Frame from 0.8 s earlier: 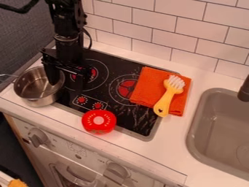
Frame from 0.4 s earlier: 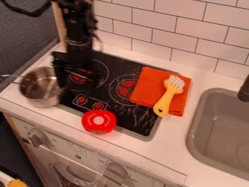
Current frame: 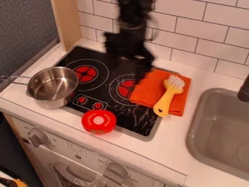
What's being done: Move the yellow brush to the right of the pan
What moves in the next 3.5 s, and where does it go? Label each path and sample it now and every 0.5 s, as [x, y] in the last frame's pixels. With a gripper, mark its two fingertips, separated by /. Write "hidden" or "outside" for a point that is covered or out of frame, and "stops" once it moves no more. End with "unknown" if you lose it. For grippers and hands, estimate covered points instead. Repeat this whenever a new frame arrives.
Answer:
yellow brush: [169, 95] [169, 95] [169, 97] [167, 98] [143, 80] [95, 90] [84, 96] [88, 103]
black robot gripper: [112, 70]/[137, 81] [153, 74]/[179, 87] [162, 84]/[184, 96] [161, 88]/[181, 99] [137, 68]/[159, 77] [91, 77]/[111, 84] [81, 84]/[100, 91] [79, 91]/[104, 100]

